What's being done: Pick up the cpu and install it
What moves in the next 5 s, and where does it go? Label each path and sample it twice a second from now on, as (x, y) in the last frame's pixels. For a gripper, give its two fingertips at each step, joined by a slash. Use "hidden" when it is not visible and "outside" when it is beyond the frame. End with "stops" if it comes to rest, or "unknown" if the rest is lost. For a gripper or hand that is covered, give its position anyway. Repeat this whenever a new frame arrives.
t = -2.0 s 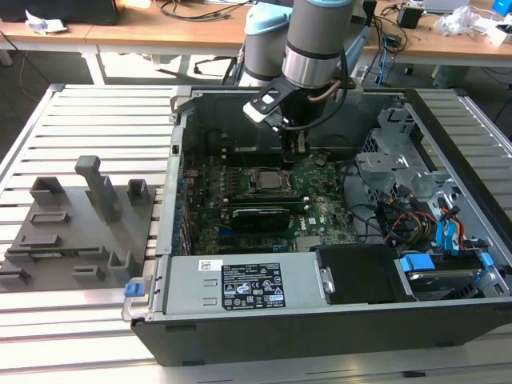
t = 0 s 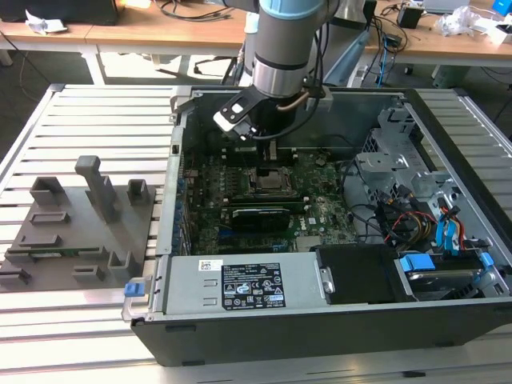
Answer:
gripper: (260, 182)/(260, 182) (258, 185)/(258, 184) (257, 187)/(257, 187) (257, 188)/(257, 188) (260, 189)/(260, 189) (270, 188)/(270, 188) (272, 185)/(272, 184) (273, 181)/(273, 181) (273, 178)/(273, 178) (274, 176)/(274, 176) (274, 170)/(274, 170)

